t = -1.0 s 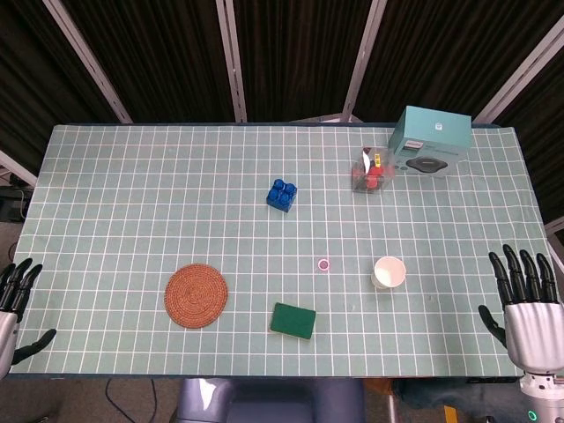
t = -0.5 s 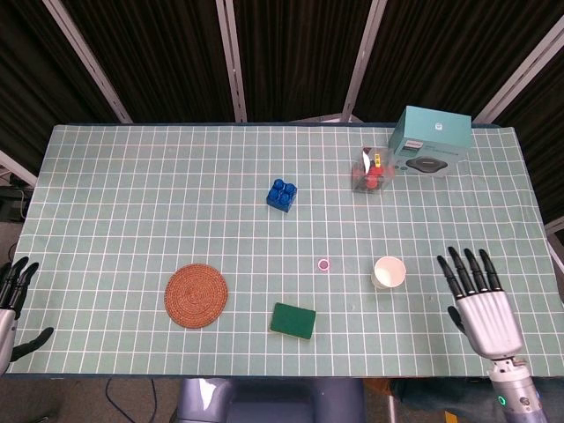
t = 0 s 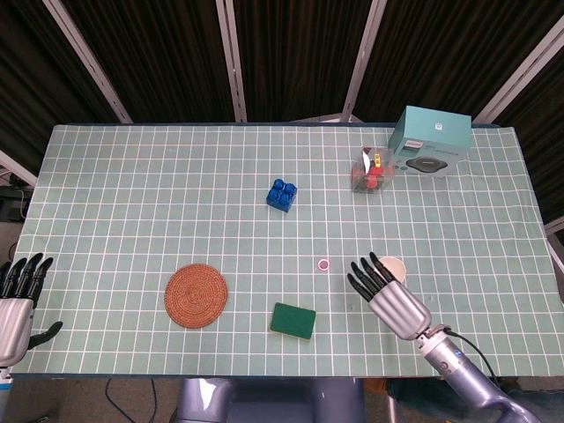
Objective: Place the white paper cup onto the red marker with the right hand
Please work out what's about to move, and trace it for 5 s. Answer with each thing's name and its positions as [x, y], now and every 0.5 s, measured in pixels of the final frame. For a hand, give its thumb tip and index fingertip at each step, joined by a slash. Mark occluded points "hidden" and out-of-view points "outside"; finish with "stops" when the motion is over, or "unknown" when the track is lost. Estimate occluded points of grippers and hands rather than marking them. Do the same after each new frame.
white paper cup: [388, 273] [388, 273] [392, 272] [394, 266] [375, 253] [367, 255] [373, 261] hidden [376, 263] [377, 263] [375, 257]
right robot hand: [384, 301]/[348, 275] [403, 289]/[356, 269] [402, 284]/[359, 270] [393, 279]/[357, 259] [375, 264]/[357, 231] [368, 266]/[353, 230] [373, 286]/[355, 241] [380, 289]/[348, 251] [380, 279]/[346, 249] [382, 278]/[342, 249] [375, 271]/[340, 243]

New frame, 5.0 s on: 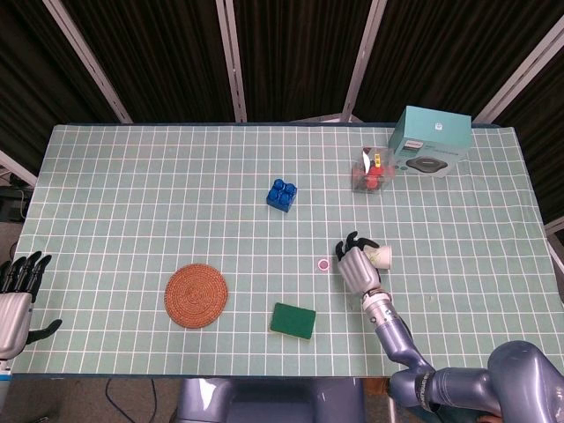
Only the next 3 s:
white paper cup: [375, 257] [368, 254] [341, 246] [320, 248] [316, 251] [322, 258] [325, 260]
right robot hand: [375, 271]/[340, 243] [361, 267]/[331, 237] [338, 259]/[324, 223] [316, 261]/[307, 222] [312, 262]/[303, 223] [314, 271]/[303, 225] [326, 280]/[313, 230]

